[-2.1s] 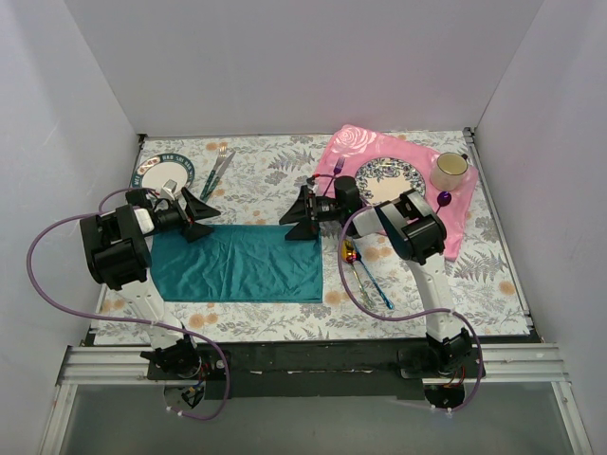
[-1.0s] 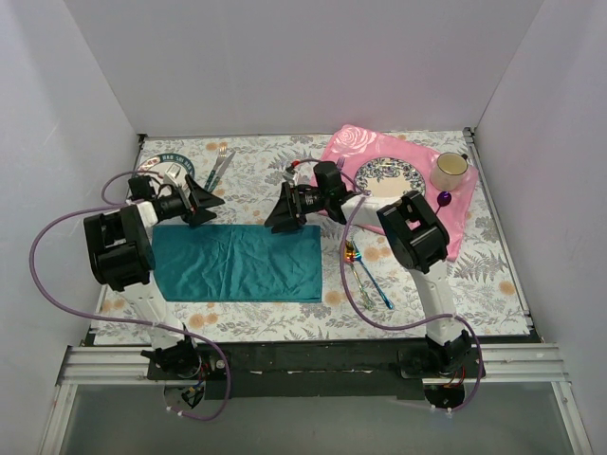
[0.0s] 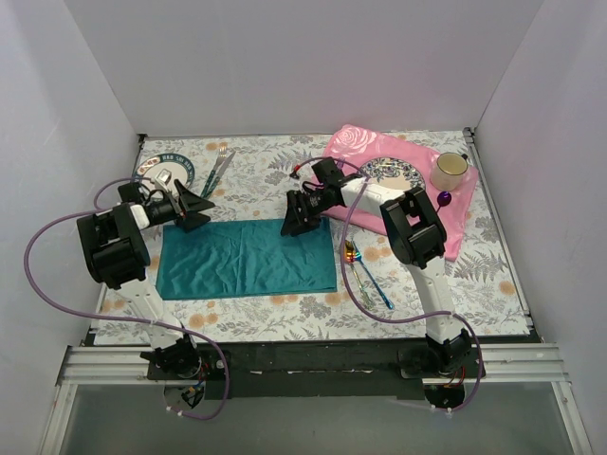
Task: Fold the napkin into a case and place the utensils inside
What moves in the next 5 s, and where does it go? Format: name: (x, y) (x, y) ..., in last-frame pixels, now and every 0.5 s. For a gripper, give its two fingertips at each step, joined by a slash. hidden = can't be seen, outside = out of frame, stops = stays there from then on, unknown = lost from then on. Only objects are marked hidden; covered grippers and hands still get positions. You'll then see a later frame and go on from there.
robot's left gripper: (211, 218)/(215, 204) (212, 219)/(215, 203) (196, 219)/(198, 202) (195, 217)/(198, 201) (198, 220)/(207, 206) (195, 228)/(207, 211) (195, 229)/(206, 212) (192, 231)/(203, 213) (191, 230)/(201, 213) (188, 226)/(199, 210) (167, 233)/(192, 229)
robot's right gripper: (282, 234)/(292, 234) (284, 235)/(294, 234) (284, 235)/(295, 234) (280, 234)/(292, 234) (245, 214)/(255, 215) (220, 215)/(230, 223) (221, 211)/(230, 223) (229, 208)/(237, 222) (247, 208)/(252, 222) (256, 206)/(261, 217) (264, 223)/(268, 222)

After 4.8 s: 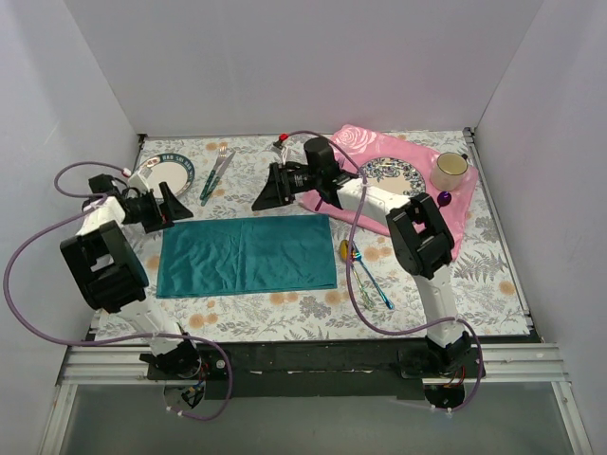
teal cloth napkin: (247, 255) (247, 256) (245, 262) (244, 261) (243, 261) (243, 261) (246, 261) (251, 262) (257, 263) (278, 265) (283, 266)
robot's left gripper: (173, 223)/(193, 214) (172, 271)/(198, 273) (162, 259)/(186, 262) (153, 241)/(174, 238) (151, 255)/(164, 252) (151, 257)/(163, 255) (158, 255)/(166, 254) (168, 257)/(169, 257) (206, 240)/(208, 241) (273, 255)/(275, 255) (298, 260)/(300, 260)
robot's right gripper: (253, 208)/(258, 207) (290, 253)/(290, 253) (288, 287)/(288, 287) (284, 270)/(284, 270) (310, 265)/(310, 265) (316, 267)/(316, 267) (319, 272)/(319, 272) (319, 272)/(319, 272) (317, 271)/(317, 271) (330, 254)/(330, 254) (334, 254)/(334, 254)

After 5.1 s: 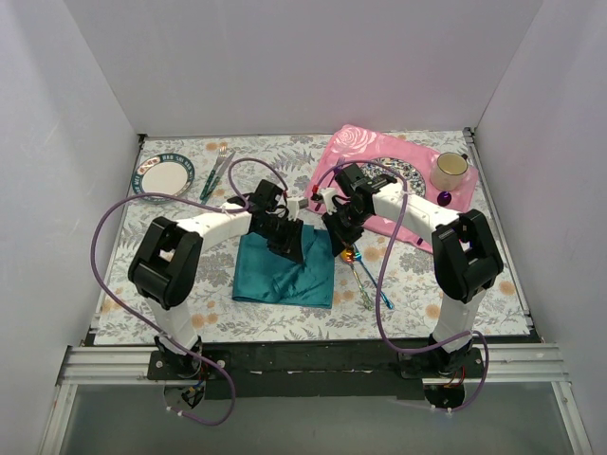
teal cloth napkin: (284, 266) (284, 265) (284, 264) (283, 264) (279, 259) (265, 248) (265, 247) (265, 250) (265, 251) (265, 251) (259, 244)
robot's left gripper: (299, 260)/(303, 261) (239, 233)/(247, 234) (235, 264)/(241, 263) (234, 269)/(240, 268) (232, 253)/(233, 253) (215, 211)/(231, 221) (208, 231)/(226, 236) (211, 240)/(228, 244) (226, 242)/(239, 247) (226, 247)/(238, 251) (223, 232)/(236, 238)
robot's right gripper: (334, 254)/(334, 254) (333, 254)/(333, 254) (332, 253)/(332, 253) (331, 254)/(331, 254) (330, 254)/(330, 254) (326, 245)/(326, 245) (321, 249)/(321, 249) (314, 273)/(314, 273) (301, 252)/(301, 252) (310, 271)/(310, 271) (285, 286)/(285, 286)

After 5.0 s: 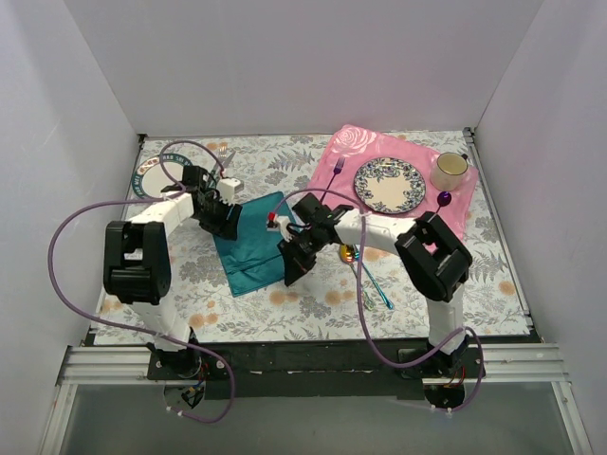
robot's left gripper: (224, 231)/(237, 238) (241, 243)/(250, 253) (245, 259)/(251, 270) (244, 261)/(249, 270) (244, 261)/(247, 268) (244, 261)/(246, 266) (245, 258)/(246, 260) (246, 261)/(247, 263) (246, 264)/(247, 266) (248, 269)/(249, 271) (250, 273)/(251, 275)
robot's right gripper: (286, 283)/(286, 283) (300, 252)/(300, 252) (304, 265)/(304, 265) (305, 266)/(305, 266) (305, 266)/(305, 266) (305, 266)/(305, 266) (305, 266)/(305, 266) (311, 259)/(311, 259) stops

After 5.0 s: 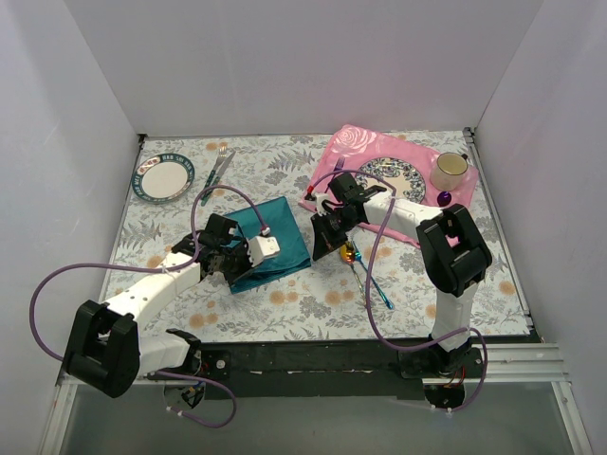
robot's left gripper: (250, 273)/(251, 275) (249, 275)/(250, 277) (246, 265)/(253, 282) (204, 234)/(224, 242) (197, 223)/(216, 225) (224, 202)/(240, 208) (238, 217)/(253, 223) (238, 220)/(254, 228) (198, 168)/(225, 174) (217, 203)/(239, 206) (229, 219)/(246, 228)
robot's right gripper: (314, 258)/(314, 258) (312, 255)/(312, 255) (302, 245)/(309, 242) (299, 254)/(307, 252) (298, 277)/(304, 275) (302, 279)/(312, 274) (302, 254)/(316, 246) (298, 236)/(312, 221) (280, 185)/(297, 164) (287, 243)/(299, 234) (308, 270)/(313, 268)

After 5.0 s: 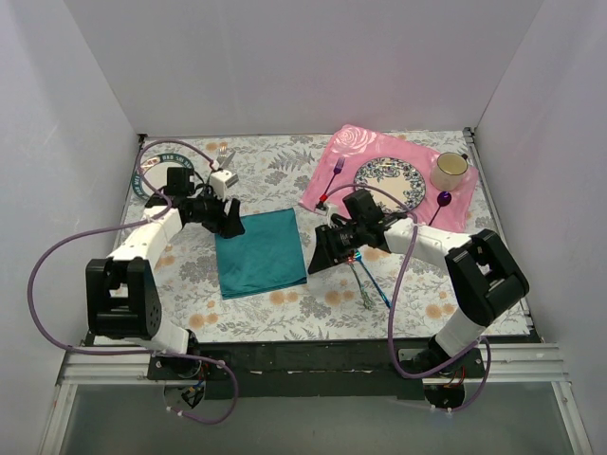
robot's left gripper: (229, 221)/(244, 230) (223, 273)/(228, 283) (223, 286)/(226, 297) (230, 284)/(232, 295) (231, 285)/(233, 297) (230, 285)/(233, 296) (232, 277)/(236, 292) (222, 206)/(241, 218) (244, 213)/(253, 198) (250, 214)/(254, 195) (249, 220)/(251, 200)
robot's right gripper: (308, 271)/(314, 269) (303, 274)/(309, 273) (302, 273)/(308, 273) (303, 274)/(307, 274) (302, 273)/(305, 273) (301, 275)/(301, 275) (301, 279)/(305, 279) (280, 233)/(293, 224) (257, 207)/(270, 211) (251, 202)/(260, 214) (253, 209)/(262, 223)

